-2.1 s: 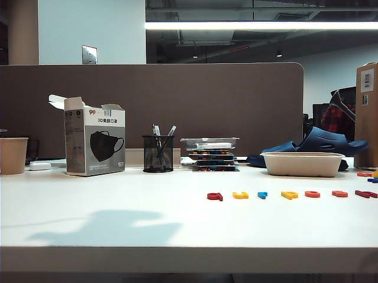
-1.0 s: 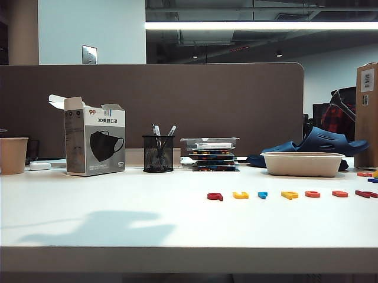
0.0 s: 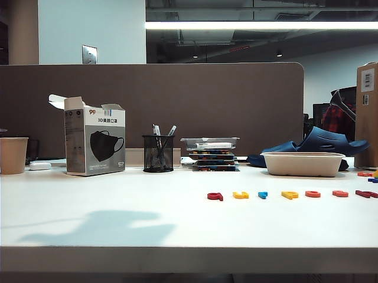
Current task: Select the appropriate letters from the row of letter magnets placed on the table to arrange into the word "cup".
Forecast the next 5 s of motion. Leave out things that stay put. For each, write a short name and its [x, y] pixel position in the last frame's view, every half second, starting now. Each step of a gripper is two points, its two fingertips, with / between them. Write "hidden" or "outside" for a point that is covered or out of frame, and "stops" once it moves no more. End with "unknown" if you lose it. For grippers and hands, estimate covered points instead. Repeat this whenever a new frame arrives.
robot's right gripper: outside [326, 35]/[333, 38] [306, 99]/[328, 103] [305, 129]/[331, 132] [312, 164]/[336, 165] [299, 182]/[322, 182] [299, 189]/[323, 189] [298, 192]/[321, 193] [298, 193]/[322, 194] [301, 195]/[325, 195] [305, 195]/[322, 195]

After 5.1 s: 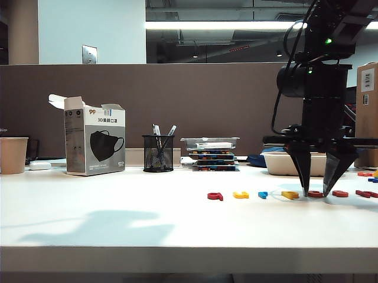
orange-red letter c magnet: [315, 194] [315, 194] [317, 194] [315, 194] [315, 194] [314, 194] [314, 194] [316, 184] [319, 147] [320, 103] [287, 90]
robot's right gripper: [304, 195]/[322, 195] [305, 195]/[322, 195] [304, 194]/[321, 195] [304, 194]/[320, 195] [304, 194]/[320, 194] [305, 194]/[318, 194] [306, 194]/[318, 194] [308, 186]/[320, 186] [305, 147]/[318, 148] [309, 95]/[322, 97] [276, 84]/[290, 86]

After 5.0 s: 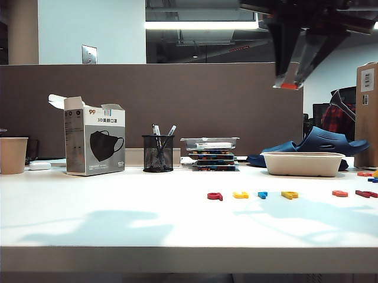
orange-red letter c magnet: [288, 87] [276, 141] [261, 201] [257, 214] stops
robot's right gripper: [278, 85]/[292, 87] [259, 131]/[274, 133] [251, 199]/[266, 201] [247, 212]/[262, 213] [245, 212]/[268, 214] [232, 208]/[277, 213] [217, 142]/[257, 150] [224, 93]/[261, 99] [220, 98]/[256, 103] [224, 137]/[259, 139] [221, 159]/[255, 160]

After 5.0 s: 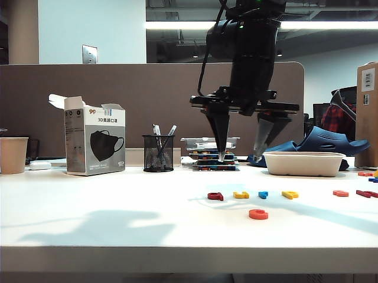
robot's right gripper: [221, 159]/[253, 159] [223, 180]/[248, 181] [224, 183]/[249, 183] [226, 183]/[251, 184] [227, 187]/[252, 188] [227, 194]/[252, 195] [229, 195]/[252, 195] [233, 195]/[248, 195] stops

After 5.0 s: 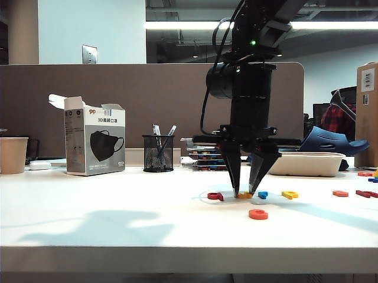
yellow letter u magnet: [245, 195] [245, 195] [245, 195] [243, 178] [252, 158] [275, 142] [295, 153] [301, 188] [295, 206] [291, 212] [299, 215]
robot's right gripper: [235, 195]/[248, 195] [235, 195]/[247, 195] [235, 195]/[247, 195] [235, 183]/[247, 183] [240, 147]/[252, 148] [264, 128]/[277, 129] [288, 150]/[303, 150] [293, 194]/[309, 195] [282, 204]/[299, 206] [280, 209]/[296, 210] [284, 212]/[311, 214]

